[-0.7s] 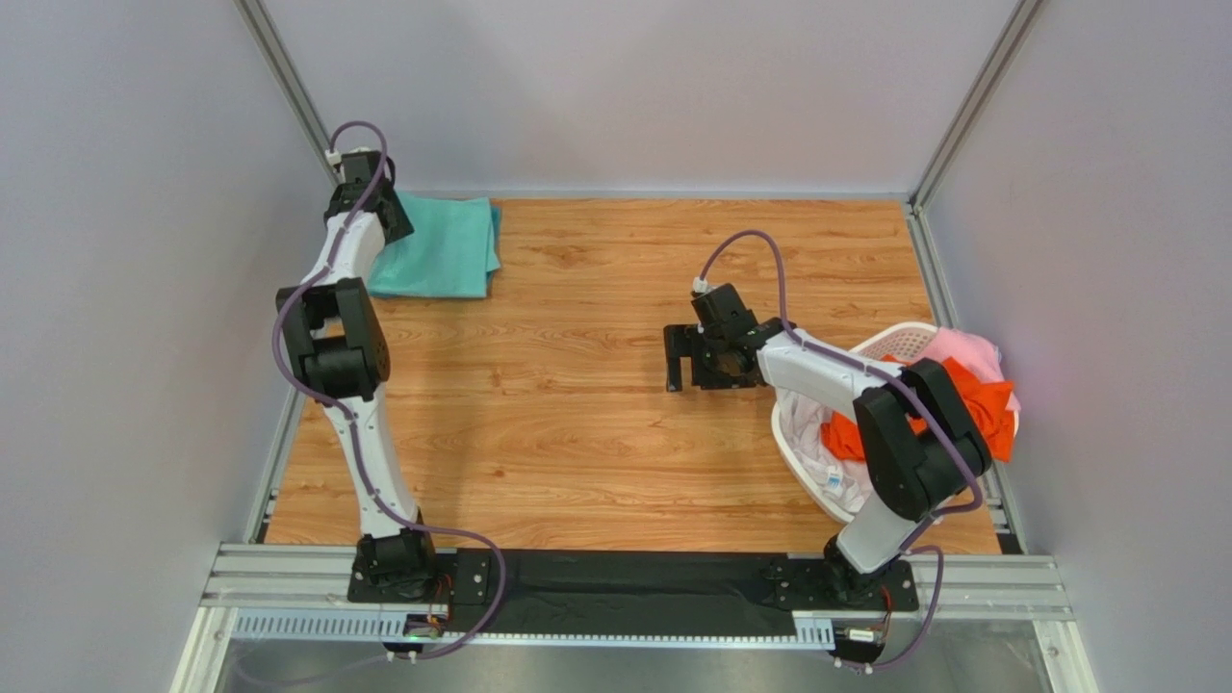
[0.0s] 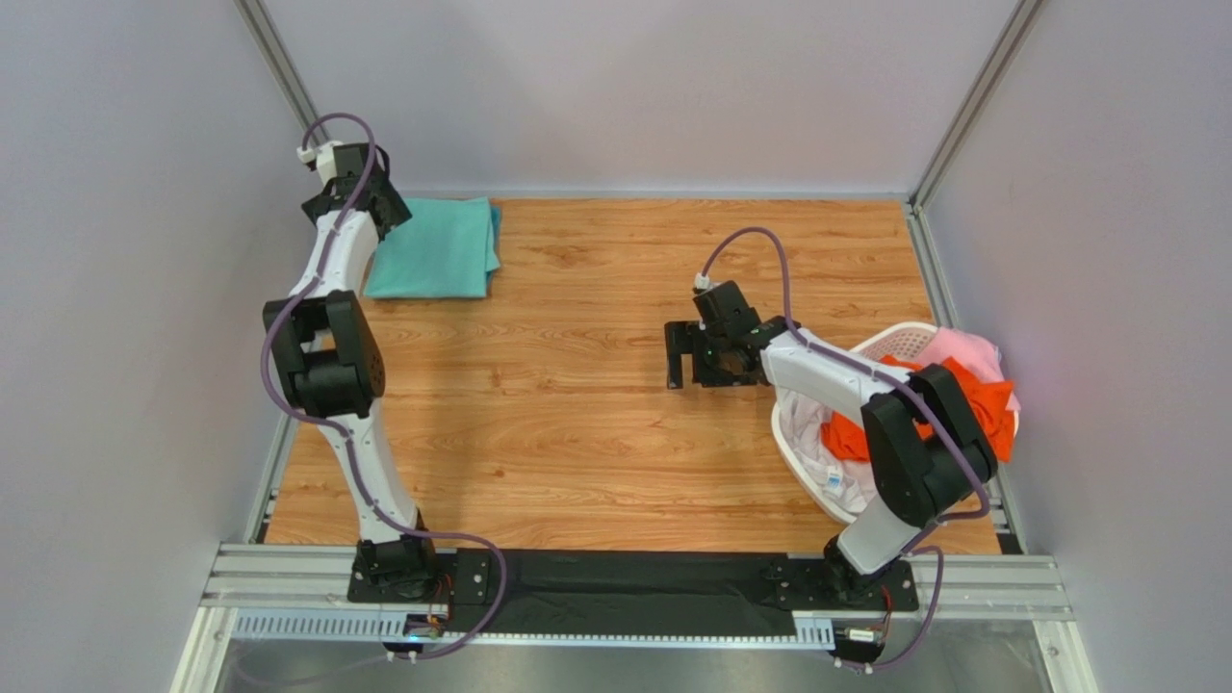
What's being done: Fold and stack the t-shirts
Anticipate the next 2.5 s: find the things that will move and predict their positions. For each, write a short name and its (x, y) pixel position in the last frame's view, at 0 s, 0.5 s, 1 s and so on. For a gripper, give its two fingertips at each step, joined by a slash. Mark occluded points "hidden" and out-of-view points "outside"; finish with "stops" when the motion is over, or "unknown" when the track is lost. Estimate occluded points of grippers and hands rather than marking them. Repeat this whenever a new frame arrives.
robot's left gripper: (347, 245)/(389, 219) (385, 206)/(430, 188) (385, 225)/(425, 208) (388, 222)/(427, 205) (411, 188)/(456, 170) (469, 355)/(522, 339)
robot's right gripper: (670, 383)/(721, 380) (678, 376)/(729, 374) (684, 378)/(736, 376) (683, 378)/(735, 375) (686, 358)/(740, 357) (708, 378)/(762, 382)

